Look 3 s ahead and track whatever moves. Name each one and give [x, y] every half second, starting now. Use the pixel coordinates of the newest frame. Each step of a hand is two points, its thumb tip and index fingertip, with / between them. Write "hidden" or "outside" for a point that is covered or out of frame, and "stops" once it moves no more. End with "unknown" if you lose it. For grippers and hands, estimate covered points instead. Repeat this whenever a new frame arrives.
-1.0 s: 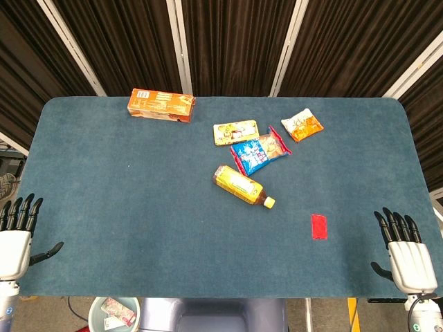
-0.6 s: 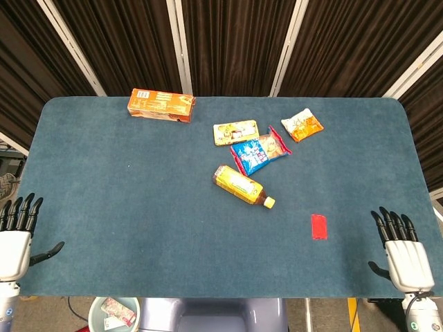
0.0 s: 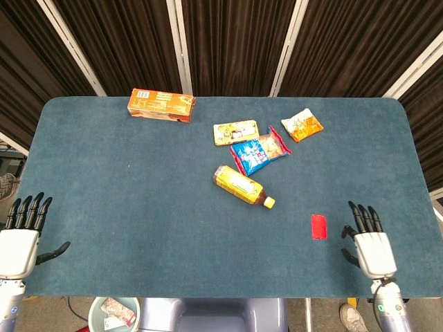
red tape strip: [319, 227] [319, 227] [319, 227] [319, 227] [319, 226] [319, 221] [315, 191]
left robot hand: [70, 242]/[51, 198] [72, 242]/[56, 197] [74, 241]/[60, 197] [75, 240]/[61, 195] [74, 237]/[61, 195] [72, 234]/[61, 195] [73, 233]/[62, 195]
right robot hand: [342, 250]/[343, 237] [329, 248]/[328, 237] [323, 243]/[321, 234] [321, 239]/[319, 231] [320, 236]/[318, 233] [323, 222]/[321, 219] [318, 188]/[316, 185]

